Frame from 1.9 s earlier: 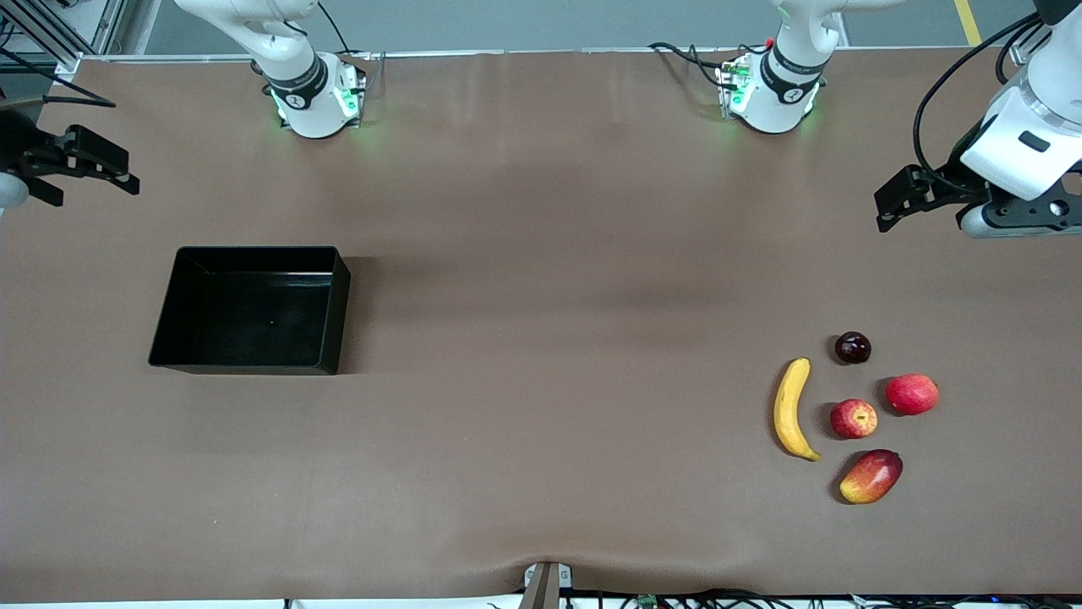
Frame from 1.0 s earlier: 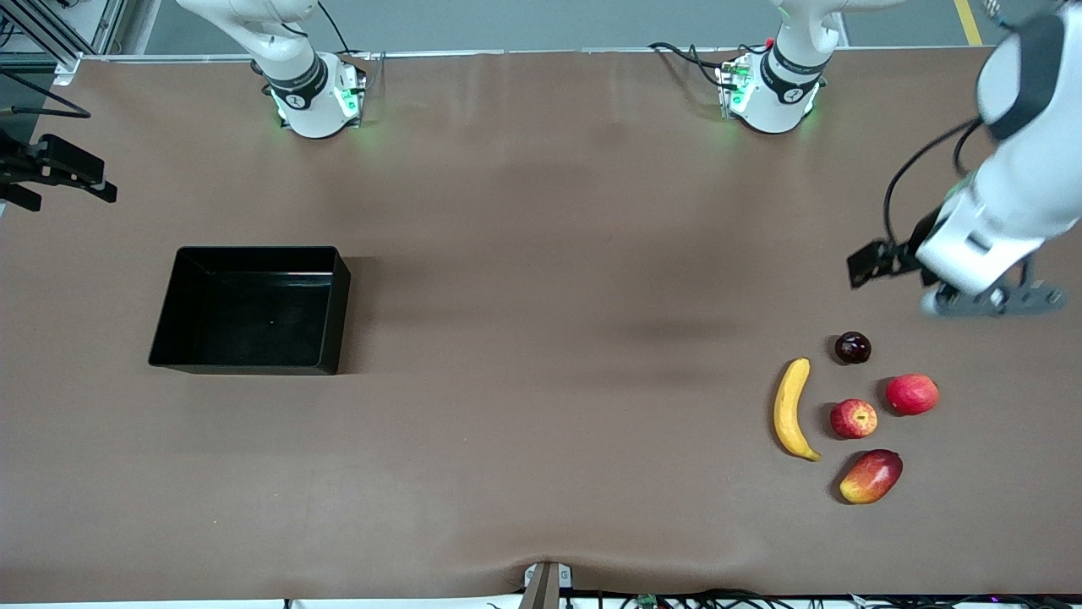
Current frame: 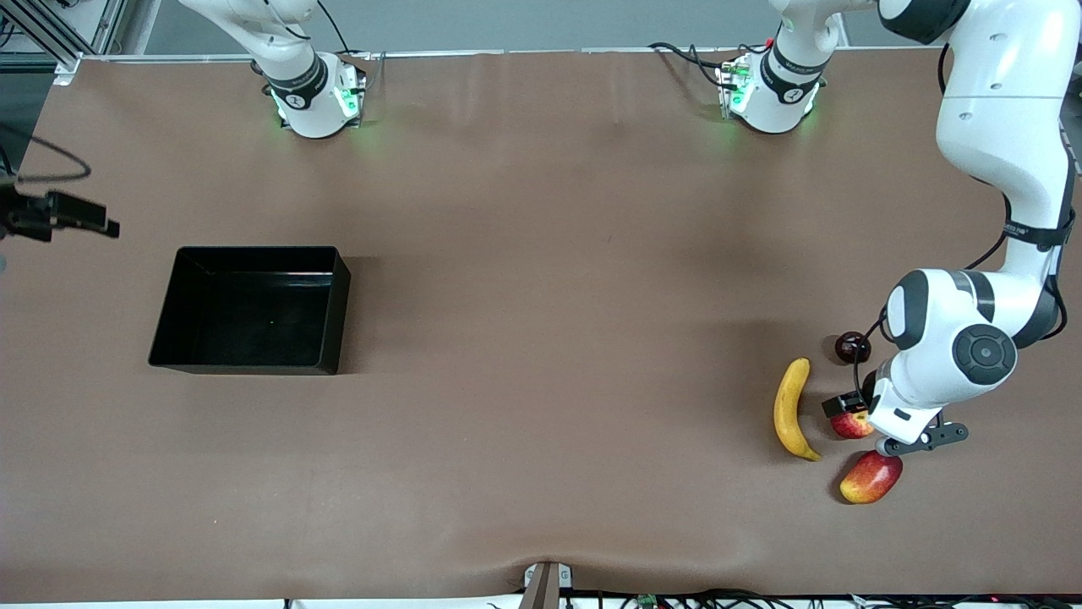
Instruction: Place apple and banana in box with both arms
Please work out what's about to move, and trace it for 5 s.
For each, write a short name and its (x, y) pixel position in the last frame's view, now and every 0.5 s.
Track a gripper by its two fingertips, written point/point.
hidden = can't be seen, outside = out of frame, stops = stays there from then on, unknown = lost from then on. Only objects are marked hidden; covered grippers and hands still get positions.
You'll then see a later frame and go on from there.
black box: (252, 310) (252, 310) (252, 310) (252, 310) (251, 309) (258, 305) (302, 297) (430, 309) (536, 317) (585, 323) (597, 326)
red-yellow apple: (854, 418) (854, 418) (854, 417) (859, 412) (886, 378) (875, 366) (872, 362) (870, 361) (867, 359) (859, 357) (848, 354)
robot's left gripper: (832, 411)/(878, 399) (836, 418)/(881, 405) (838, 424)/(870, 415) (842, 415)/(876, 407) (872, 378)/(911, 368) (857, 366)/(897, 358) (854, 362)/(894, 353) (853, 359)/(892, 351) (851, 358)/(890, 350) (844, 356)/(883, 347) (833, 355)/(871, 347)
robot's right gripper: (52, 235)/(115, 231) (83, 293)/(137, 294) (118, 311)/(167, 312) (136, 308)/(171, 307) (170, 306)/(173, 305) (175, 298)/(178, 298) (208, 305)/(211, 304) (335, 315)/(338, 314) (448, 312)/(451, 312) (514, 316)/(517, 316) (495, 322)/(517, 323)

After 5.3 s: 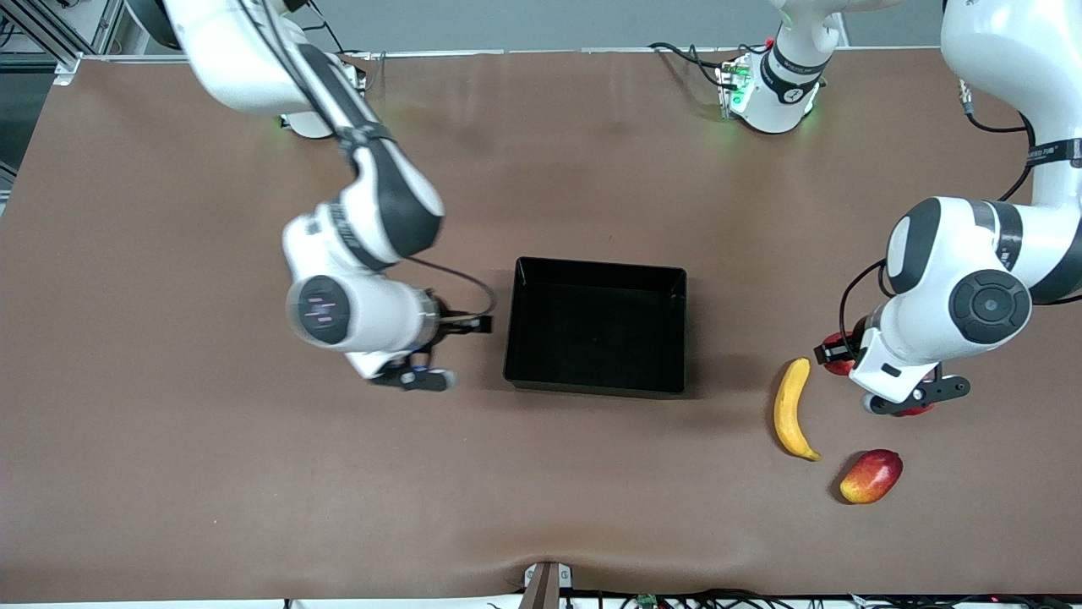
red-yellow apple: (842, 354) (775, 342) (693, 328) (638, 322) (632, 323) (628, 320) (625, 317) stops
robot's left gripper: (826, 355)/(864, 346) (751, 344)/(787, 334) (644, 313)/(681, 310) (619, 318)/(654, 318) (612, 319)/(644, 320) (609, 315)/(641, 314) (597, 315)/(642, 314) (653, 336)/(706, 331) (740, 395)/(793, 399) (747, 419)/(794, 424) (769, 425)/(814, 428)
robot's right gripper: (440, 322)/(483, 325) (299, 342)/(348, 354) (139, 301)/(198, 310) (77, 215)/(143, 221) (54, 184)/(124, 185) (25, 189)/(100, 189) (22, 191)/(97, 191) stops

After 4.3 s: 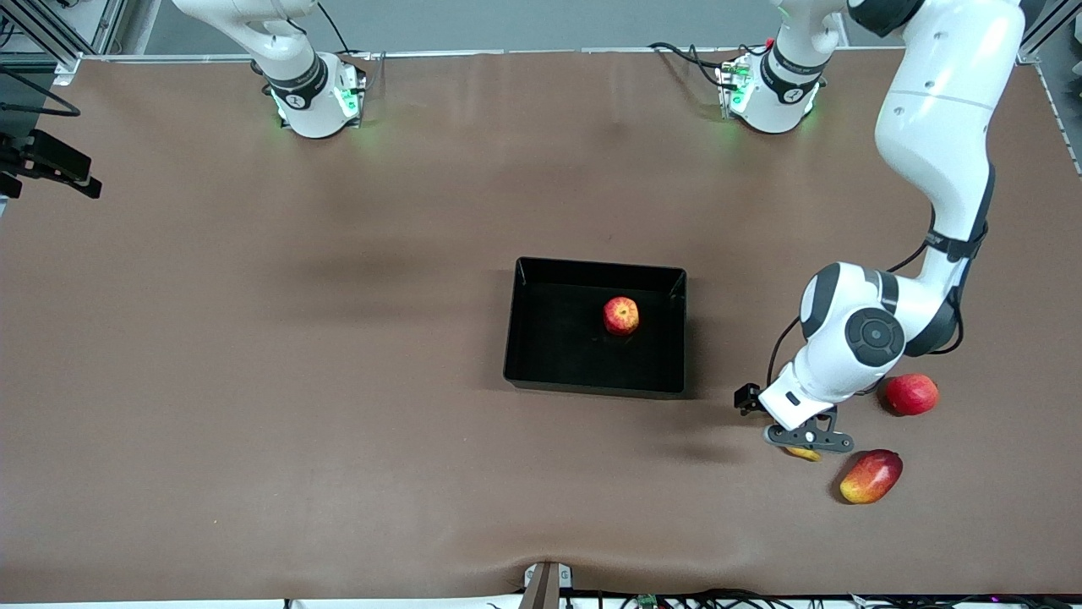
yellow banana: (791, 409) (795, 410) (799, 411) (786, 402) (708, 367) (593, 337) (568, 344) (563, 336) (564, 326) (565, 316) (566, 314)
robot's left gripper: (744, 412)/(793, 418) (768, 426)/(815, 429) (773, 426)/(796, 427) (773, 412)/(793, 415) (688, 371)/(709, 372) (566, 348)/(586, 347) (546, 357)/(565, 357) (539, 348)/(558, 348) (552, 344)/(571, 343) (543, 332)/(562, 330) (547, 329)/(565, 328)

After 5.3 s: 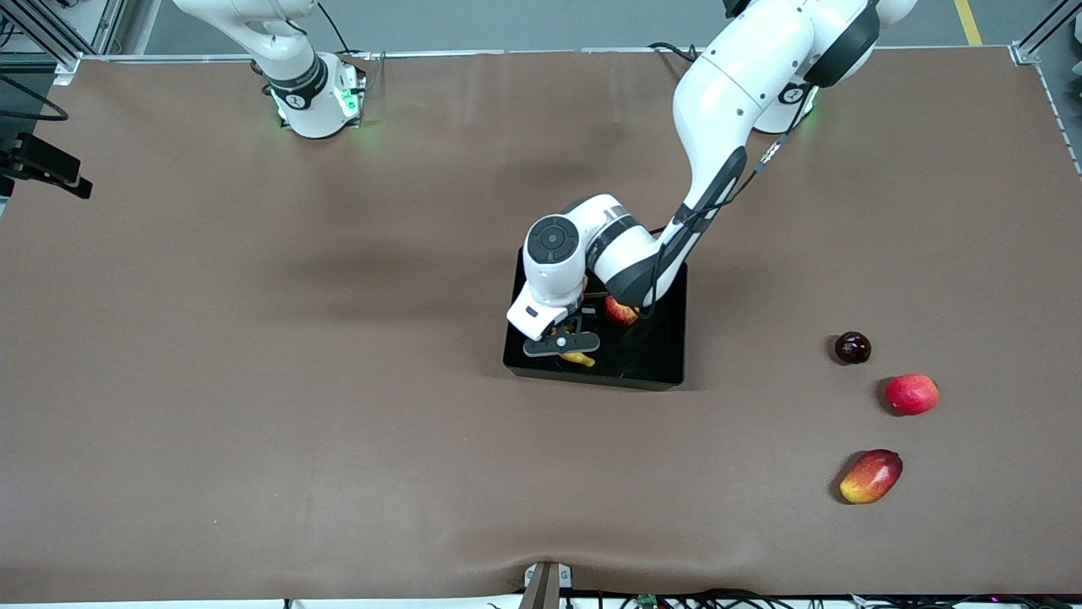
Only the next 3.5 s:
robot's left gripper: (549, 334)/(567, 332) (545, 332)/(563, 330) (539, 339)/(582, 334) (648, 322)/(707, 314) (761, 310)/(828, 295) (887, 292)/(962, 281) (920, 243)/(999, 233) (929, 212)/(1008, 205)

